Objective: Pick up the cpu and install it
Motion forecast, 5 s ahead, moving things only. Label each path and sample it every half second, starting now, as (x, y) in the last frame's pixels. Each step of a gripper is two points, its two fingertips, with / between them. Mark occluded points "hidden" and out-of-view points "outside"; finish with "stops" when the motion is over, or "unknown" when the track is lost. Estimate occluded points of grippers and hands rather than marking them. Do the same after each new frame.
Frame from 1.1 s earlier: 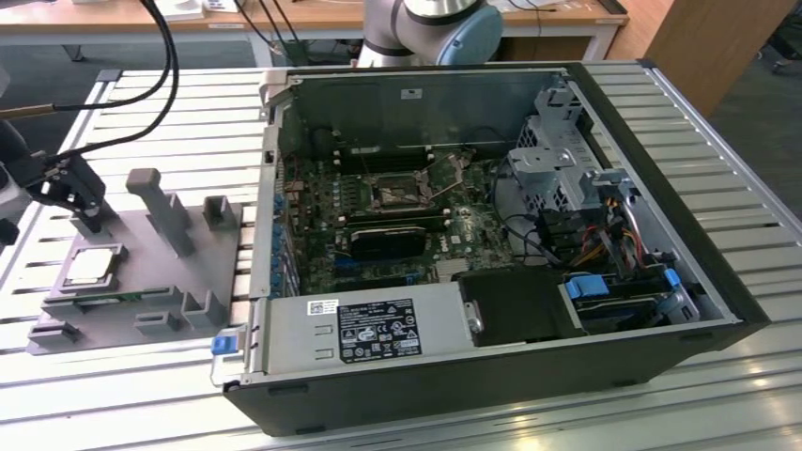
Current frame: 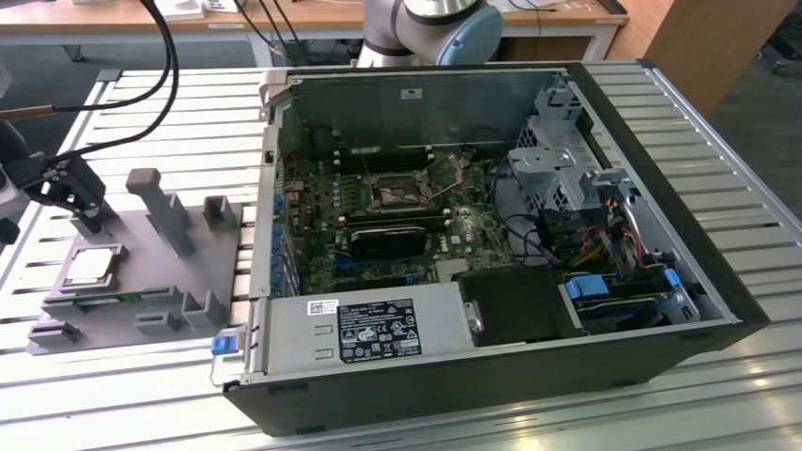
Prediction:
gripper: (104, 247)/(31, 258) (104, 247)/(31, 258) (104, 247)/(31, 258) (102, 251)/(40, 260) (103, 253)/(43, 262) (101, 255)/(48, 263) stops

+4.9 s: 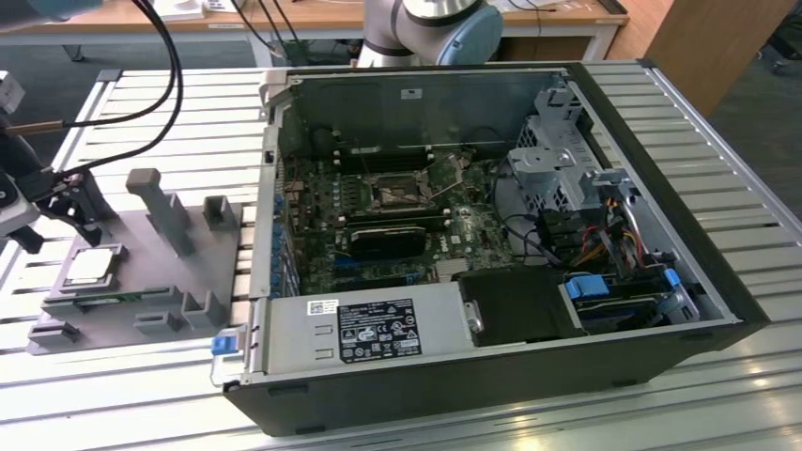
gripper: (104, 259)/(52, 266) (106, 261)/(55, 267) (108, 264)/(57, 269) (109, 265)/(59, 271) (111, 268)/(61, 273) stops

